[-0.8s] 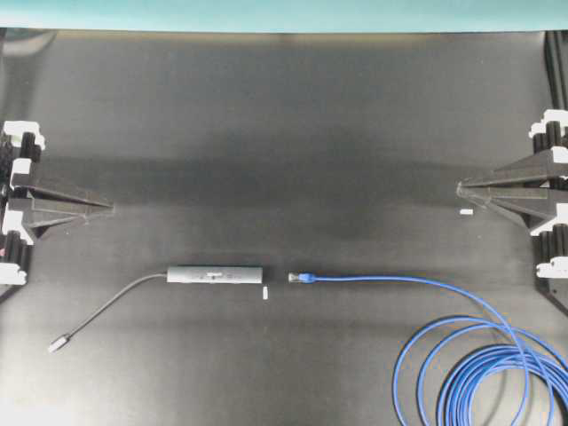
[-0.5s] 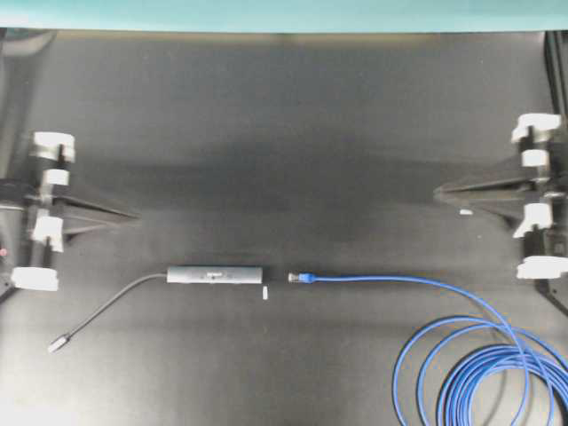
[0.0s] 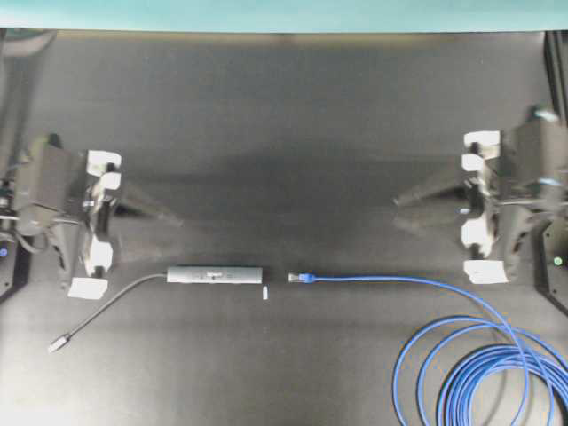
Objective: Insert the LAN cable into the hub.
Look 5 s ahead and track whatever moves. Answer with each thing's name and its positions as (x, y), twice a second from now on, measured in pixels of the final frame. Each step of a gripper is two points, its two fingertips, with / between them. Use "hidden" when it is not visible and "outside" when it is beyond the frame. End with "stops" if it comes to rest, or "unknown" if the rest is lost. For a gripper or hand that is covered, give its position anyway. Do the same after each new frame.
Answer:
silver USB hub: (215, 275) (215, 275) (215, 275) (215, 272) (213, 267) (209, 261) (208, 264) (209, 264) (213, 263) stops
blue LAN cable plug: (302, 278) (302, 278) (302, 278) (302, 278) (302, 278) (302, 278) (302, 278) (297, 275) (287, 269) (279, 264) (278, 264)
robot's left gripper: (190, 210)/(187, 247) (209, 228)/(206, 274) (232, 246)/(229, 289) (245, 256)/(243, 294) (249, 260)/(248, 280) (243, 246)/(242, 267) (246, 249)/(246, 270) (245, 253)/(244, 274) (250, 253)/(249, 274) (258, 248)/(257, 270) (258, 248)/(256, 269)
robot's right gripper: (395, 223)/(395, 190) (370, 239)/(373, 176) (368, 239)/(373, 177) (368, 239)/(373, 178) (358, 264)/(360, 204) (321, 290)/(324, 233) (313, 305)/(314, 254) (304, 286)/(305, 267) (299, 287)/(299, 272) (275, 274)/(276, 258) (274, 276)/(274, 260)

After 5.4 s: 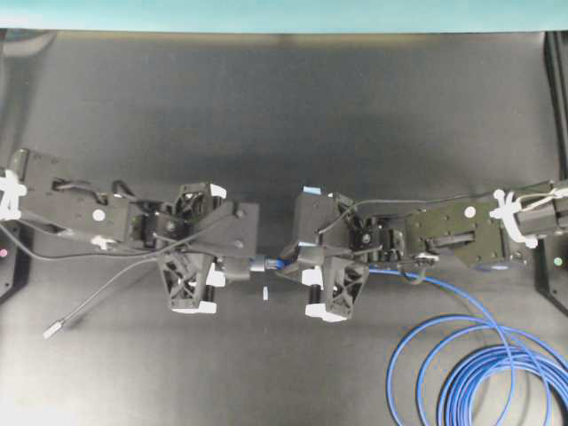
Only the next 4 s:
robot's left gripper: (261, 250)/(259, 271) (268, 249)/(265, 270) (272, 248)/(270, 269) (277, 247)/(275, 268) (270, 247)/(268, 268) (262, 248)/(260, 269) (260, 251)/(258, 271) (263, 235)/(258, 284) (223, 225)/(218, 276)
robot's right gripper: (272, 268)/(273, 253) (272, 268)/(273, 253) (263, 267)/(264, 252) (264, 267)/(265, 252) (262, 282)/(265, 239) (316, 278)/(322, 222) (330, 275)/(335, 218) (354, 273)/(359, 217) (384, 271)/(388, 213)

